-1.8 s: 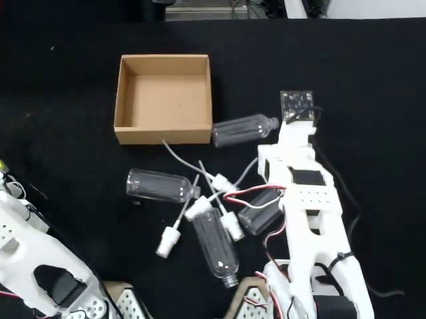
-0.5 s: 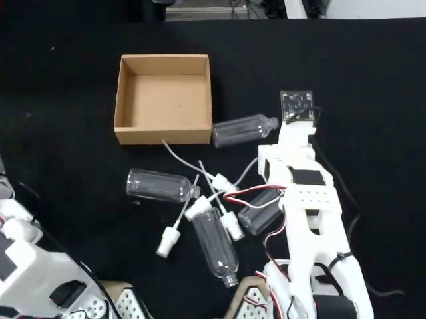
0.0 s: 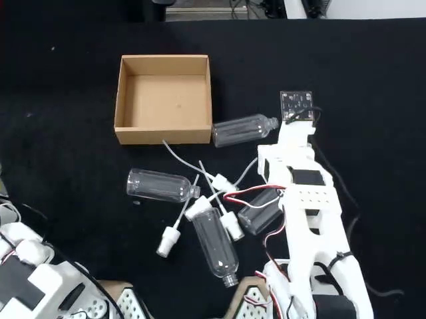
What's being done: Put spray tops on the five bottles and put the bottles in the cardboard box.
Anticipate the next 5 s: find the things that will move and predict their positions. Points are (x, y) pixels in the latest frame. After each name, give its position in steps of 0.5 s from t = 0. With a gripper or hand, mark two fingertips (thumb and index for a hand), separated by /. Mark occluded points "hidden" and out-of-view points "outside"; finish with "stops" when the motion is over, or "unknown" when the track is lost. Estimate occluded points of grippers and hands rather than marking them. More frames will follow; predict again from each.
clear bottle with white spray top: hidden hidden hidden hidden hidden hidden hidden (128, 68) (132, 66) (136, 64) (135, 62)
left gripper: outside outside outside outside outside outside outside (145, 54)/(116, 54) (148, 54)/(121, 53) (150, 53)/(125, 53) (149, 51)/(123, 51)
human hand: outside outside outside outside outside outside outside (120, 318)/(127, 313) (122, 314)/(128, 288) (124, 310)/(128, 263) (119, 307)/(123, 262)

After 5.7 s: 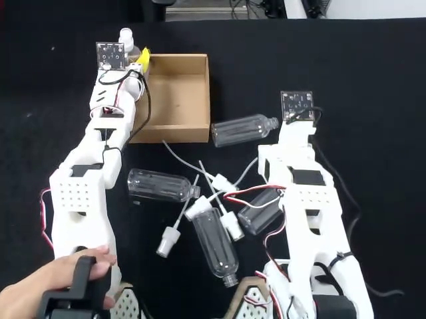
left gripper: (146, 48)/(120, 49) (148, 48)/(118, 49) (154, 61)/(117, 61) (152, 85)/(116, 81) (146, 106)/(113, 99) (141, 120)/(109, 111) (140, 125)/(109, 115) (139, 127)/(108, 116) (132, 119)/(108, 113) (124, 114)/(109, 112) (123, 115)/(113, 113)
human hand: (113, 303)/(114, 260) (109, 308)/(111, 265) (105, 318)/(110, 279) outside outside outside outside outside outside outside outside

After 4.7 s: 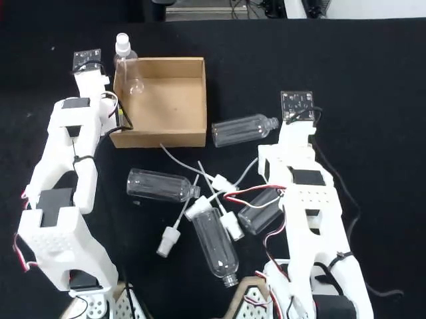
clear plastic bottle: (162, 186) (162, 186) (162, 186) (162, 186) (162, 186) (162, 186) (162, 186) (164, 187) (164, 195) (136, 212) (114, 225)
left gripper: (121, 114)/(110, 112) (124, 116)/(115, 114) (124, 116)/(115, 114) (128, 122)/(114, 118) (144, 127)/(112, 118) (139, 173)/(117, 149) (154, 210)/(150, 171) (163, 210)/(159, 173) (163, 213)/(158, 181) (139, 225)/(130, 198) (120, 237)/(107, 212)

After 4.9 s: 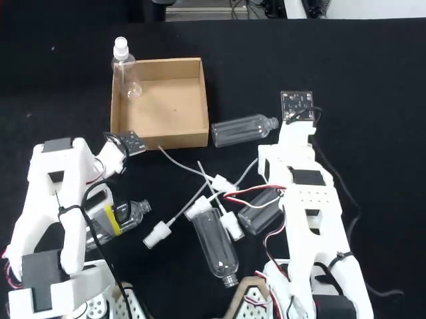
clear plastic bottle: (114, 225) (114, 224) (108, 201) (77, 189) (28, 197) (8, 199) (8, 199) (11, 197) (62, 167) (121, 148) (141, 144)
clear plastic bottle: (216, 246) (216, 246) (216, 246) (216, 246) (216, 246) (216, 246) (218, 253) (219, 256) stops
white spray top: (169, 223) (169, 223) (169, 223) (169, 223) (169, 223) (169, 223) (169, 223) hidden (208, 63) (226, 56) (227, 52)
white spray top: (208, 176) (208, 176) (208, 176) (208, 176) (208, 176) (208, 176) (208, 176) (212, 190) stops
white spray top: (214, 197) (214, 197) (214, 197) (214, 197) (214, 197) (214, 197) (214, 197) (218, 208) stops
left gripper: (119, 235)/(107, 212) (124, 245)/(108, 211) (120, 219)/(99, 195) (102, 203)/(71, 193) (59, 207)/(25, 203) (32, 203)/(3, 206) (31, 203)/(3, 206) (34, 200)/(4, 202) (86, 177)/(52, 175) (142, 157)/(109, 152) (162, 149)/(128, 143)
right gripper: (278, 166)/(288, 166) (278, 166)/(288, 166) (278, 168)/(287, 168) (220, 191)/(229, 185) (177, 243)/(180, 225) (160, 243)/(162, 223) (158, 241)/(154, 229) (158, 175)/(165, 164) (180, 69)/(203, 61) (210, 32)/(238, 32) (211, 27)/(243, 29)

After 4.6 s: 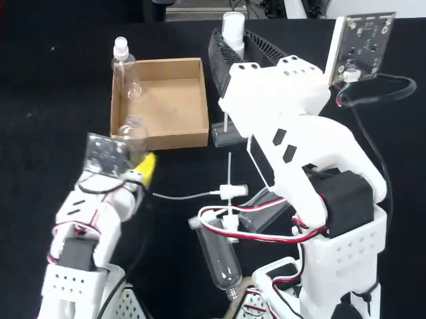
clear plastic bottle: (133, 146) (144, 144) (154, 142) (162, 141) (161, 141) (160, 140) (161, 140) (161, 140) (158, 142) (141, 152) (16, 144)
white spray top: (231, 54) (226, 51) (221, 48) (214, 48) (195, 63) (176, 77) (170, 93) (163, 109) (155, 122) (142, 124) (5, 121)
left gripper: (152, 154)/(120, 148) (165, 148)/(130, 142) (177, 143)/(139, 137) (187, 138)/(147, 132) (186, 138)/(146, 132) (185, 138)/(145, 132) (186, 137)/(145, 131) (186, 137)/(146, 131) (183, 138)/(143, 133) (161, 149)/(130, 142) (34, 127)/(1, 136)
right gripper: (216, 29)/(244, 31) (210, 27)/(242, 28) (205, 25)/(240, 26) (197, 27)/(234, 27) (179, 45)/(214, 42) (160, 62)/(194, 56) (201, 86)/(225, 79) (241, 110)/(256, 102) (273, 132)/(281, 123) (271, 146)/(277, 141) (271, 146)/(277, 141)

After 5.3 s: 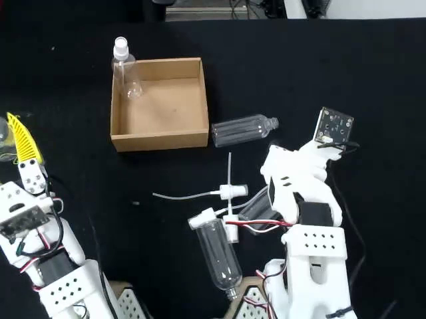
clear plastic bottle: (1, 138) (1, 136) hidden hidden hidden hidden (1, 166) (1, 166) (1, 166) hidden hidden
left gripper: (8, 112)/(0, 135) (7, 109)/(0, 132) (0, 113)/(0, 136) (0, 130)/(0, 152) (1, 145)/(0, 166) (1, 150)/(0, 170) (8, 150)/(0, 173) (25, 145)/(0, 173) (20, 137)/(0, 166) (12, 138)/(0, 166) (8, 136)/(0, 165)

